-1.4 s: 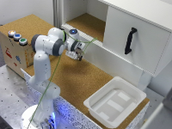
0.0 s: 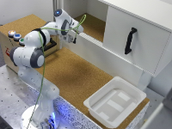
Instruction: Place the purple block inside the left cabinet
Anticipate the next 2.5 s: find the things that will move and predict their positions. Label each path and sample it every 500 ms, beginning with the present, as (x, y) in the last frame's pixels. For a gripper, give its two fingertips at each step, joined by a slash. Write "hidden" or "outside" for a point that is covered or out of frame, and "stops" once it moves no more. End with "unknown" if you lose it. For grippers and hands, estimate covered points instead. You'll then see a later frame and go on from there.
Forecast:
gripper: (78, 31)/(75, 29) (85, 30)/(82, 29) (91, 28)/(88, 27) (91, 27)/(85, 25) (89, 26)/(81, 23) (82, 28)/(75, 25)

